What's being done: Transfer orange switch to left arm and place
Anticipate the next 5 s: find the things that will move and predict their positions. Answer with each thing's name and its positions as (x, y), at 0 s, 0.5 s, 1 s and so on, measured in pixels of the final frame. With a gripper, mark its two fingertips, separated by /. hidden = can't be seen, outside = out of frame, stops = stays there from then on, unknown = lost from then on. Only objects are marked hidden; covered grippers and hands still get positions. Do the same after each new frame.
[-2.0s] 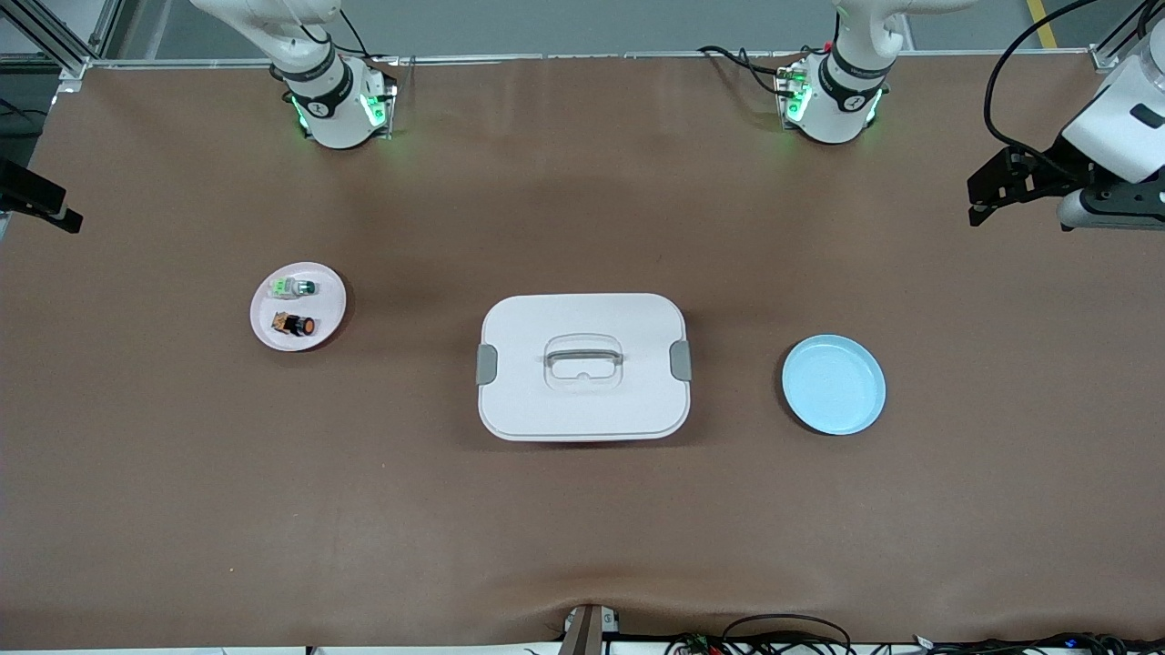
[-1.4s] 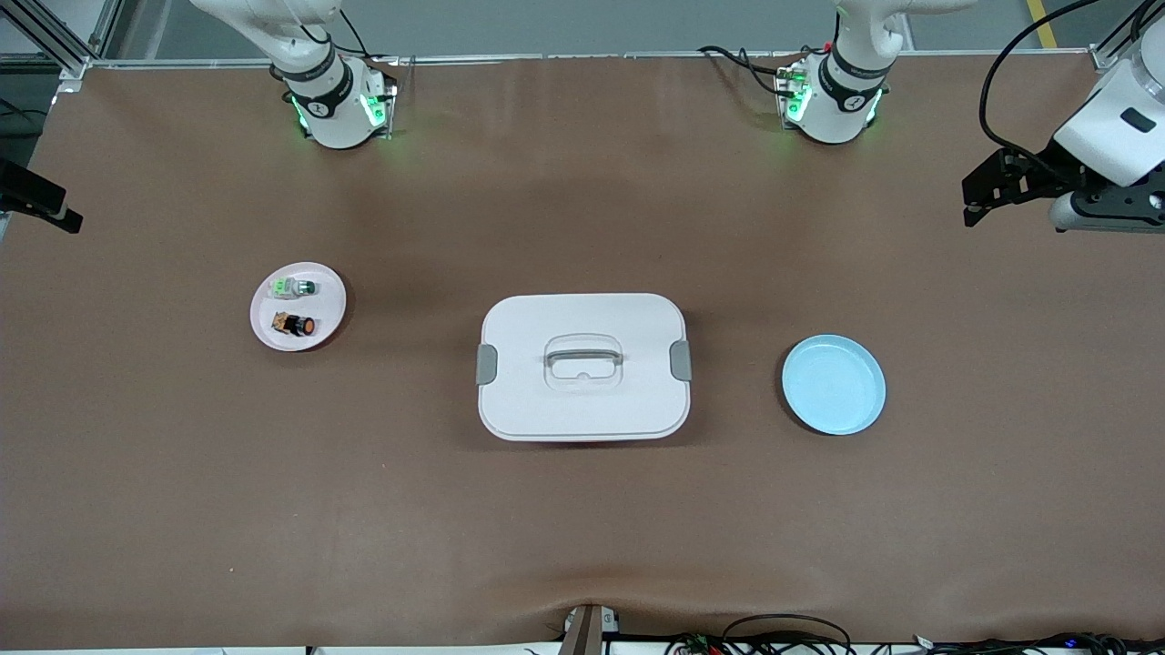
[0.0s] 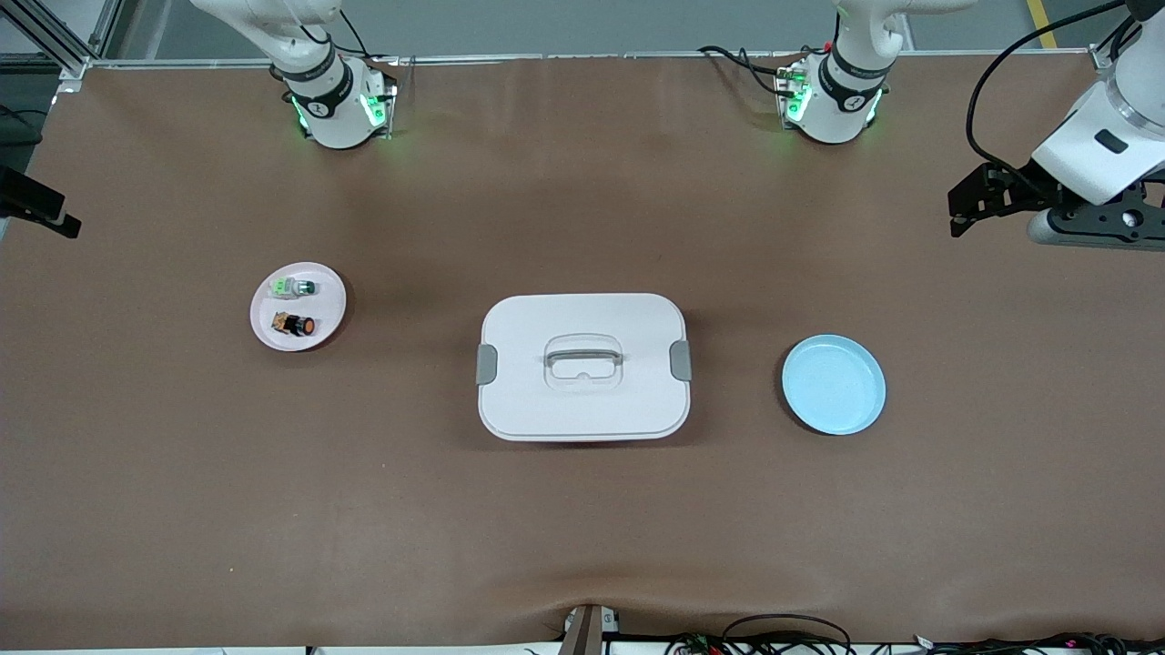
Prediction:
orange and black switch: (293, 324) (293, 324) (293, 324) (293, 324) (293, 324) (293, 324) (293, 324) (298, 322) (308, 317) (317, 312) (397, 300)
robot's right gripper: outside/(75, 231) (26, 250)/(98, 251) (100, 304)/(160, 305) (179, 312)/(228, 317) (220, 304)/(263, 312) (251, 311)/(293, 318) (265, 321)/(306, 328) (274, 322)/(315, 328) (281, 324)/(312, 329) (292, 305)/(322, 316) (390, 282)/(419, 305)

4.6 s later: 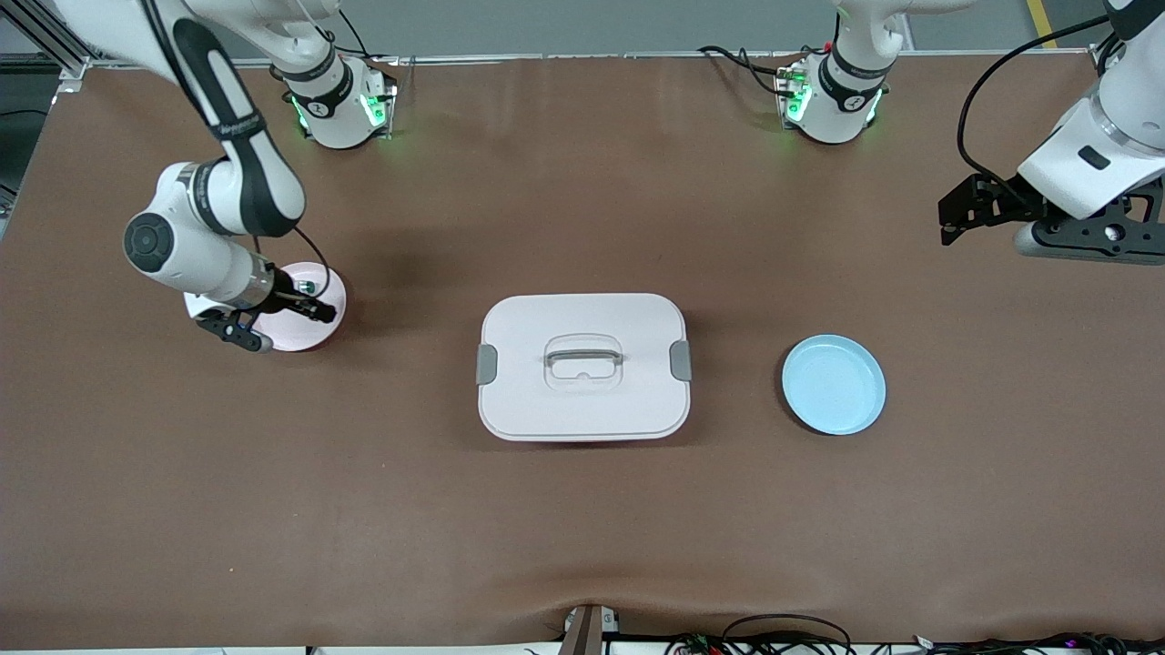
orange and black switch: (319, 311) (408, 298) (500, 282) (593, 274) (651, 277) (675, 283) (683, 284) (687, 284) (692, 284) stops
robot's left gripper: (947, 237)/(1026, 244) (947, 238)/(1026, 245) (936, 236)/(1015, 244) (902, 225)/(978, 234) (833, 201)/(904, 211) (777, 196)/(839, 211) (721, 244)/(774, 260) (698, 269)/(745, 288) (679, 261)/(717, 279) (683, 269)/(700, 277) (684, 271)/(701, 280)
robot's right gripper: (299, 303)/(328, 315) (403, 279)/(430, 303) (498, 264)/(517, 298) (600, 259)/(611, 301) (665, 267)/(667, 312) (686, 276)/(685, 322) (693, 274)/(689, 322) stops

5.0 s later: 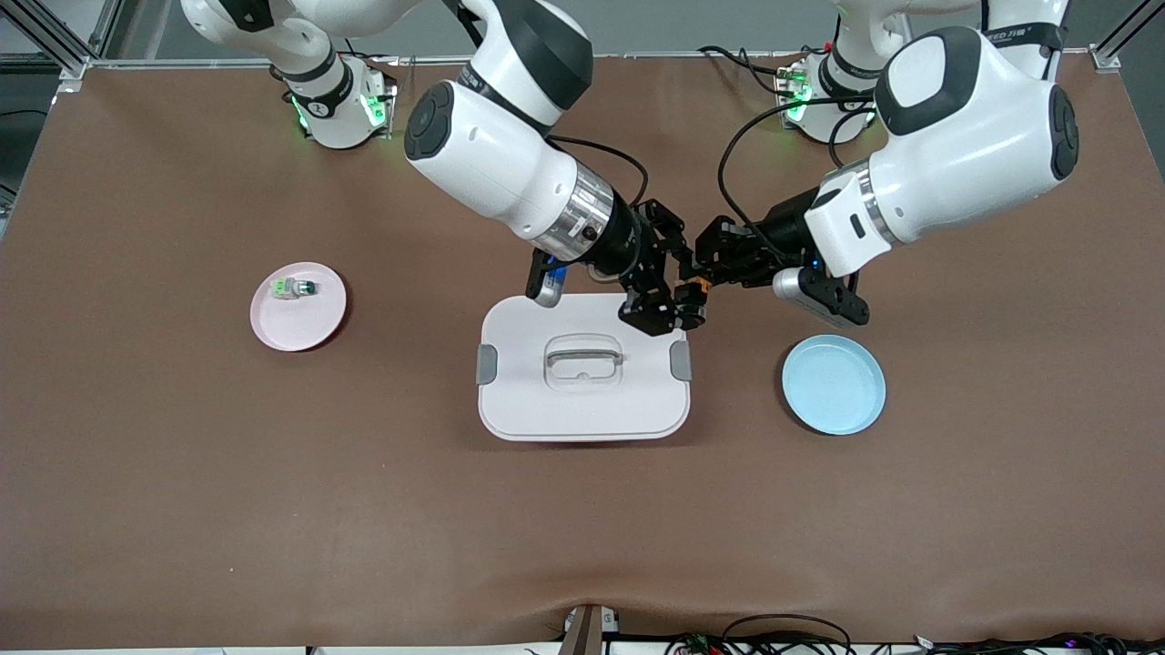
orange and black switch: (695, 289) (719, 322) (777, 346) (819, 369) (838, 393) (839, 399) (832, 387) (835, 376) stops
robot's left gripper: (684, 271)/(701, 280) (713, 293)/(730, 303) (778, 319)/(794, 332) (835, 344)/(847, 362) (858, 379)/(864, 398) (852, 391)/(857, 409) (856, 370)/(859, 387) (853, 363)/(855, 379) (853, 361)/(858, 391) (878, 367)/(904, 414) (905, 354)/(956, 400)
robot's right gripper: (699, 268)/(693, 325) (678, 259)/(682, 323) (562, 243)/(597, 293) (402, 255)/(455, 292) (206, 293)/(272, 308) (96, 305)/(165, 308) (78, 303)/(145, 306) (57, 289)/(126, 299) (42, 280)/(115, 288) (48, 274)/(121, 282) (57, 253)/(130, 260)

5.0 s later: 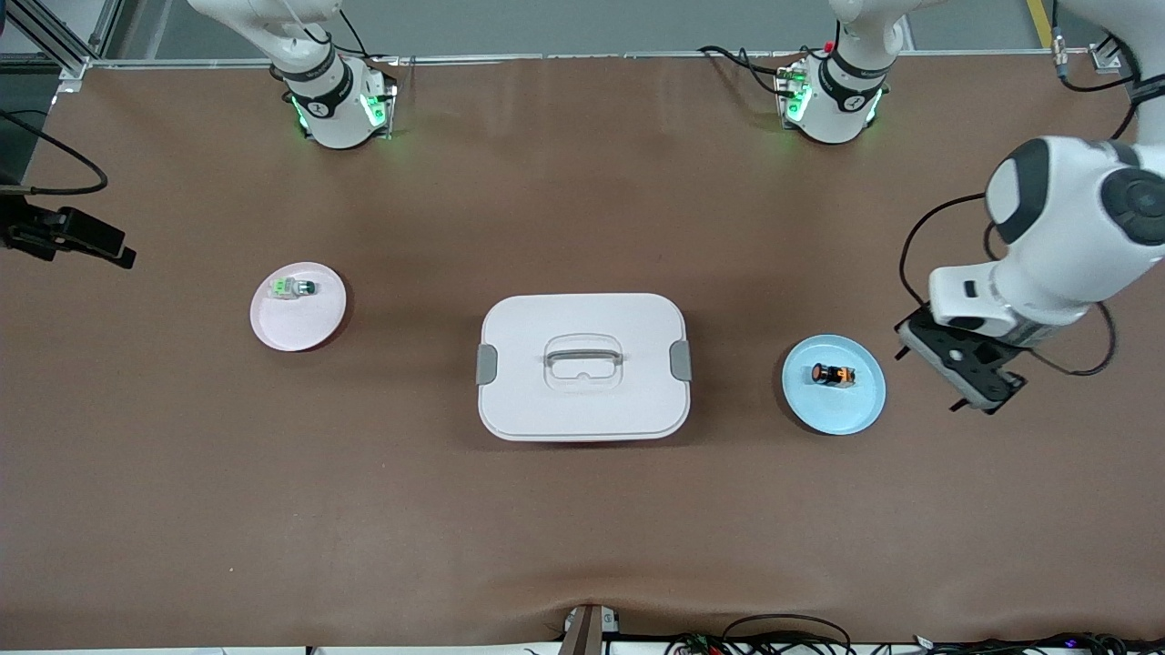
robot's left gripper: (905, 354)/(956, 400) (935, 325)/(1010, 346) (963, 287)/(1043, 294) (978, 248)/(1056, 248) (975, 186)/(1053, 186) (974, 176)/(1054, 177) (954, 174)/(1034, 179) (956, 177)/(1037, 188) (964, 182)/(1046, 192) (971, 179)/(1054, 189) (987, 189)/(1071, 194)
robot's right gripper: (57, 253)/(130, 260) (72, 256)/(146, 261) (58, 250)/(132, 257) (63, 243)/(137, 249) (74, 229)/(145, 234) stops

